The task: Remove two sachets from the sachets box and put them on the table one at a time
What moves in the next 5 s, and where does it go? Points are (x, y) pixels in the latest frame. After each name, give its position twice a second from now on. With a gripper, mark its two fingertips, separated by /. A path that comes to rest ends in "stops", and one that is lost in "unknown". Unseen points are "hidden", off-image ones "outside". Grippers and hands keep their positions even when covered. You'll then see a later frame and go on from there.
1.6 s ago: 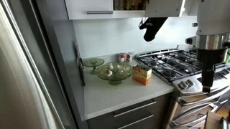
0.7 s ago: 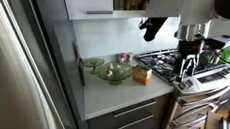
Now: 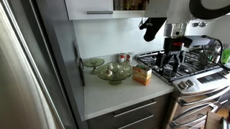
light green and black sachet: hidden hidden hidden hidden hidden hidden hidden (146, 71) (146, 67) (142, 68) (137, 80)
gripper: (174, 72)/(161, 75) (172, 71)/(158, 74) (163, 70)/(149, 71) (159, 69)/(145, 67) (155, 68)/(143, 65) (152, 69)/(142, 66) (149, 68)/(145, 68) (147, 65)/(146, 65) (151, 60)/(151, 60) (143, 64)/(142, 64) (139, 78)/(138, 78)

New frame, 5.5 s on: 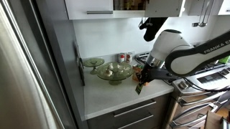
gripper: (141, 85)/(140, 85) (138, 86)/(138, 86) (140, 85)/(137, 85) (143, 83)/(134, 82) (146, 90)/(135, 91) (149, 83)/(137, 84) (149, 81)/(138, 83) (150, 75)/(139, 74) (149, 67)/(138, 62) (146, 68)/(136, 64) (142, 68)/(136, 65)

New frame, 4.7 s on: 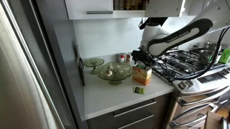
dark green and black sachet: (140, 70) (139, 70) (139, 70) (139, 70) (138, 69) (139, 66) (139, 64) (138, 72) (136, 80) (136, 89) (133, 88)
gripper: (145, 69)/(135, 64) (141, 68)/(137, 65) (142, 67)/(137, 64) (140, 66)/(138, 65) (139, 66)/(139, 66) (139, 63)/(139, 63) (142, 56)/(142, 56) (140, 60)/(140, 60) (136, 74)/(136, 74) (137, 84)/(137, 84) (135, 83)/(135, 83)

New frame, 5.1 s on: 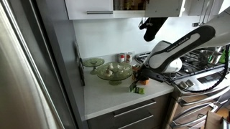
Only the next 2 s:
gripper: (135, 83)/(135, 83) (140, 80)/(136, 80) (152, 75)/(141, 75) (156, 66)/(144, 67) unknown

